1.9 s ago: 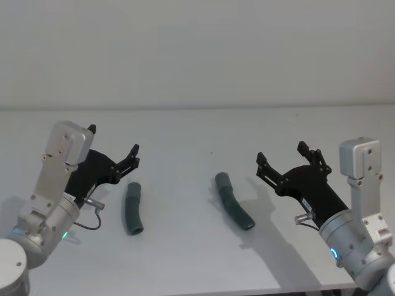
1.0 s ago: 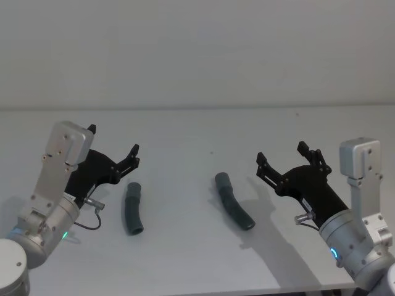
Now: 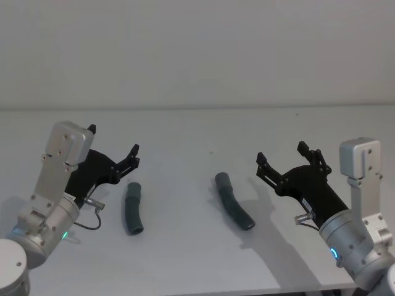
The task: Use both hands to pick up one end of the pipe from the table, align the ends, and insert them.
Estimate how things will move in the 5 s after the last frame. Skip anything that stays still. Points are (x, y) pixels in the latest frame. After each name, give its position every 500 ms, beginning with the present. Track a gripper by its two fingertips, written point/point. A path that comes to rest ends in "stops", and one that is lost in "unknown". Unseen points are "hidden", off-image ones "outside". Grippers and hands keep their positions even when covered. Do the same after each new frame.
robot's left gripper: (96, 126)/(136, 146) (96, 126)/(136, 146) (97, 128)/(138, 148) (102, 148)/(143, 165) (100, 171)/(141, 186) (103, 181)/(144, 193) (106, 190)/(147, 199) (110, 193)/(150, 202) (112, 200)/(152, 207) (116, 199)/(155, 204) (119, 195)/(158, 201)

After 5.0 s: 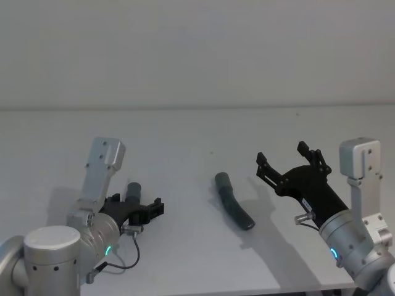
gray hose with white connector: (133, 206) (133, 206) (137, 206) (138, 207) (138, 206) (141, 193) (139, 172) (137, 160) (134, 158) stops
robot's left gripper: (119, 195)/(158, 201) (122, 196)/(156, 200) (131, 197)/(146, 199) (132, 197)/(145, 199) (132, 197)/(145, 199) (136, 184)/(149, 187) (137, 161)/(149, 165) (136, 149)/(147, 156) (136, 146)/(145, 155) stops
robot's right gripper: (260, 155)/(300, 143) (260, 155)/(300, 143) (260, 155)/(300, 143) (260, 155)/(300, 143) (260, 155)/(300, 143) (260, 155)/(300, 143) (260, 155)/(300, 143) (260, 155)/(300, 143) (260, 155)/(300, 143) (259, 155)/(299, 143) (247, 161)/(285, 145)

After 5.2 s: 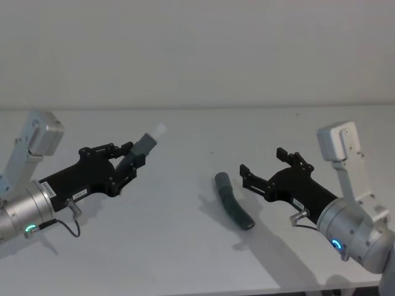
robot's right gripper: (241, 169)/(277, 151) (234, 184)/(268, 167) (230, 189)/(265, 174) (222, 193)/(257, 178) (218, 196)/(253, 181) (217, 199)/(251, 186) (216, 201)/(250, 188) (218, 202)/(251, 190) (219, 203)/(250, 190) (226, 200)/(242, 193) (231, 198)/(239, 195)

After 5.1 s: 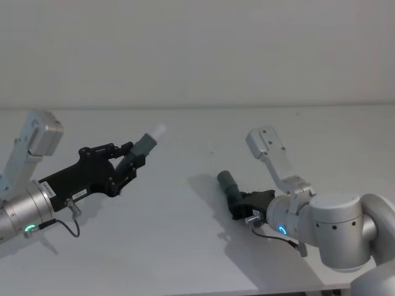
gray hose with white connector: (132, 158) (132, 158) (133, 159) (134, 160) (138, 165) (146, 175) (147, 185) (152, 189) (155, 192) (156, 194) (158, 196)
gray hose with open socket: (238, 200) (238, 200) (246, 194) (255, 189) (258, 191) (258, 191) (259, 192) (263, 195) (263, 197) (263, 199) (263, 201)
robot's left gripper: (134, 146)/(143, 156) (134, 146)/(143, 156) (135, 146)/(143, 157) (137, 147)/(144, 159) (142, 149)/(147, 163) (153, 163)/(155, 179) (154, 175)/(155, 191) (159, 179)/(159, 195) (164, 183)/(163, 198) (163, 188)/(162, 204) (165, 188)/(164, 203)
robot's right gripper: (231, 198)/(239, 195) (231, 198)/(239, 195) (236, 193)/(243, 189) (248, 186)/(255, 182) (254, 190)/(260, 184) (251, 192)/(256, 186) (252, 193)/(256, 185) (256, 197)/(259, 189) (256, 203)/(258, 194) stops

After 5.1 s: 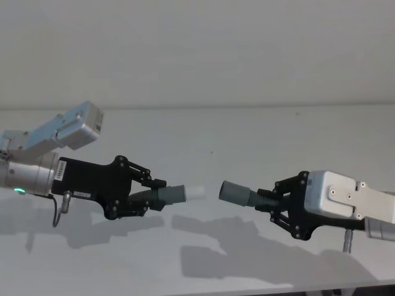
gray hose with white connector: (159, 197) (161, 198) (163, 200) (165, 203) (167, 205) (169, 206) (170, 205) (172, 205) (172, 209) (175, 213) (178, 213)
gray hose with open socket: (263, 201) (262, 204) (261, 207) (262, 209) (263, 211) (263, 213) (262, 216) (262, 218) (262, 217) (263, 213) (262, 210)
robot's left gripper: (166, 187)/(164, 203) (167, 187)/(166, 202) (171, 192)/(169, 207) (173, 195)/(170, 210) (174, 196)/(171, 212) (176, 199)/(174, 214) (179, 197)/(176, 213) (180, 195)/(177, 211) (180, 201)/(176, 217) (181, 204)/(178, 220) (188, 203)/(184, 219)
robot's right gripper: (258, 205)/(259, 195) (256, 210)/(257, 200) (255, 211)/(256, 202) (255, 213)/(256, 204) (257, 216)/(257, 207) (258, 217)/(258, 207) (257, 221)/(258, 211) (256, 224)/(257, 214) (255, 221)/(256, 211) (254, 217)/(255, 207) (253, 215)/(253, 205)

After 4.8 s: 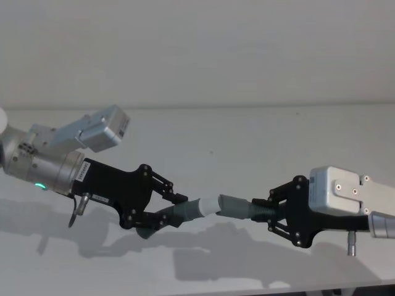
gray hose with open socket: (261, 211) (262, 209) (263, 209) (265, 210) (267, 209) (268, 207) (270, 209) (271, 211) (270, 211) (268, 212) (267, 212)
robot's left gripper: (187, 204)/(183, 219) (188, 202)/(185, 218) (182, 201)/(179, 216) (180, 198)/(176, 213) (180, 198)/(176, 214) (181, 200)/(177, 216) (182, 197)/(178, 212) (186, 198)/(182, 213) stops
robot's right gripper: (253, 215)/(253, 205) (254, 213)/(255, 204) (257, 212)/(257, 203) (259, 215)/(259, 205) (261, 213)/(261, 204) (262, 209)/(262, 200) (265, 214)/(265, 205) (267, 215)/(266, 206) (266, 215)/(266, 206) (263, 216)/(263, 206) (261, 217)/(261, 207)

